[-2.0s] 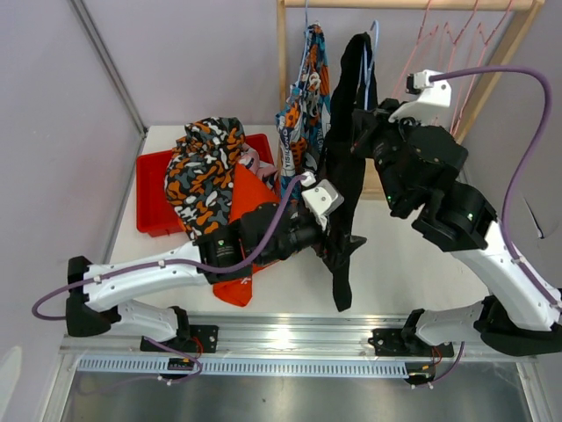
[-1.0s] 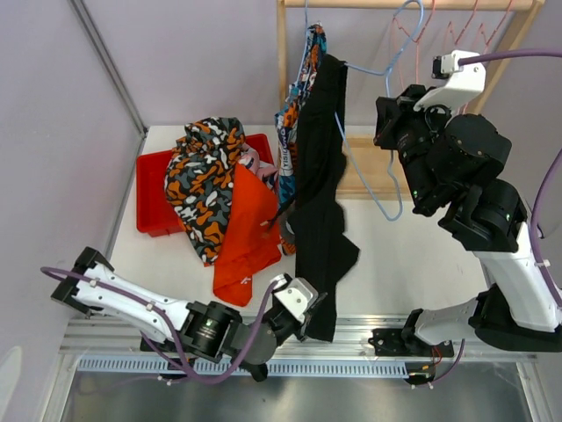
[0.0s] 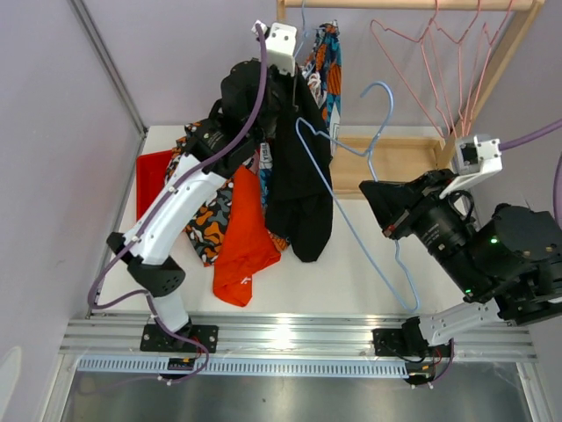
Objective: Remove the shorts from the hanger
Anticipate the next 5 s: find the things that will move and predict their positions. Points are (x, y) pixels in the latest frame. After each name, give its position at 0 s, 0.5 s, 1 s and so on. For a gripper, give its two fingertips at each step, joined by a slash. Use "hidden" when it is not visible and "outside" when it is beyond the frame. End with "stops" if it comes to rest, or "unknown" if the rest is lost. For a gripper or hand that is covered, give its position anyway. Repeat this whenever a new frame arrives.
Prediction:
black shorts: (300, 167) (203, 132) (161, 171) (186, 167) (186, 174) (182, 180) stops
light blue wire hanger: (367, 195) (443, 119) (413, 110) (366, 75) (372, 75) (387, 70) (391, 69) (370, 66) (373, 68) (379, 69) (388, 70)
robot's left gripper: (292, 74)/(292, 74) (131, 20)/(131, 20) (181, 65)/(181, 65) (203, 100)/(203, 100) (190, 119)/(219, 115) (183, 124)/(215, 119) (184, 139)/(215, 132) (176, 137)/(209, 131) (176, 150)/(209, 145) (185, 169)/(217, 167) (185, 176)/(217, 175)
robot's right gripper: (365, 180)/(365, 180) (442, 107)/(443, 107) (417, 87)/(418, 87) (372, 77)/(373, 77) (373, 74)/(374, 74) (389, 51)/(389, 51) (390, 62)/(390, 62) (392, 56)/(427, 65) (318, 51)/(358, 49) (284, 71)/(319, 68) (276, 69)/(304, 69)

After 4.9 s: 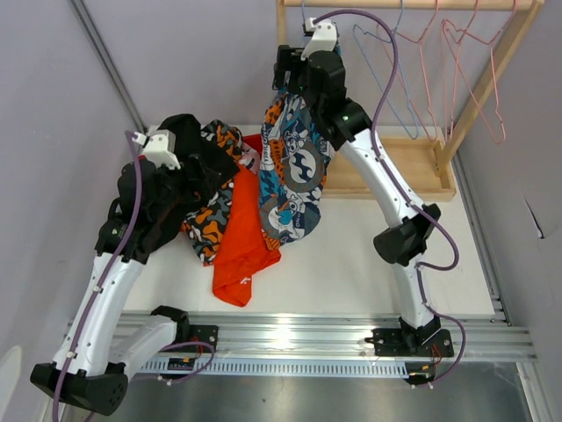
teal and orange patterned shorts: (300, 145) (302, 145) (302, 136) (323, 132) (320, 145) (340, 136) (355, 146) (371, 117) (363, 143) (354, 135) (338, 171)
light blue wire hanger: (388, 70) (383, 70) (380, 70) (388, 70) (390, 70) (390, 70) (387, 70) (378, 70) stops
light blue wire hanger: (303, 70) (300, 63) (305, 66) (326, 74) (335, 83) (363, 81) (377, 76) (406, 58) (378, 69) (379, 74) (357, 89)
robot's left gripper: (185, 175)/(217, 174) (189, 186)/(220, 186) (221, 184)/(249, 193) (282, 191)/(301, 217) (340, 200)/(363, 229) (339, 185)/(339, 185) (335, 253)/(335, 253) (308, 292)/(330, 315) (312, 217)/(351, 242) (358, 191)/(358, 191) (339, 255)/(339, 255)
robot's right gripper: (275, 68)/(306, 67) (288, 70)/(290, 70) (302, 56)/(302, 56) (322, 75)/(322, 75) (328, 94)/(328, 94) (355, 88)/(356, 88) (356, 82)/(356, 82) (392, 39)/(392, 39) (361, 67)/(361, 67) (360, 79)/(361, 79) (355, 72)/(355, 72)

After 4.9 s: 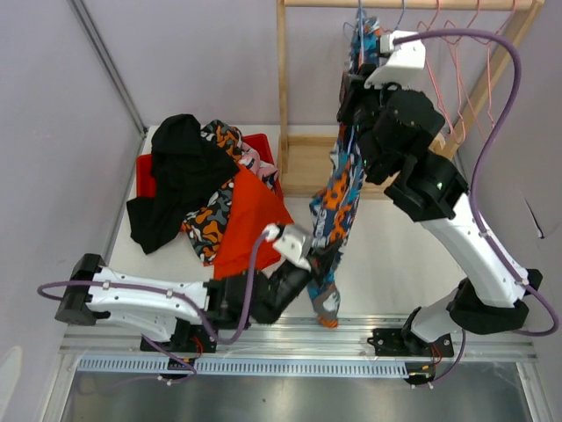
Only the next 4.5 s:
teal and orange patterned shorts: (344, 171) (288, 171) (294, 148) (242, 144) (210, 149) (209, 161) (204, 158) stops
light blue wire hanger: (358, 88) (344, 95) (364, 149) (373, 152) (379, 132) (366, 86) (350, 67) (358, 68) (359, 69) (341, 69)
robot's left gripper: (342, 240)/(342, 240) (327, 268)/(327, 268) (283, 124)/(283, 124) (180, 62)/(180, 62) (183, 161)/(213, 153) (172, 131)/(206, 123) (181, 172)/(213, 170) (184, 176)/(215, 176) (178, 169)/(210, 170) (157, 188)/(192, 194)
robot's right gripper: (351, 75)/(351, 75) (356, 86)/(356, 86) (361, 154)/(361, 154) (371, 173)/(371, 173) (394, 131)/(395, 131) (366, 95)/(366, 95) (361, 63)/(361, 63) (352, 73)/(352, 73) (354, 91)/(393, 99) (456, 207)/(485, 204)

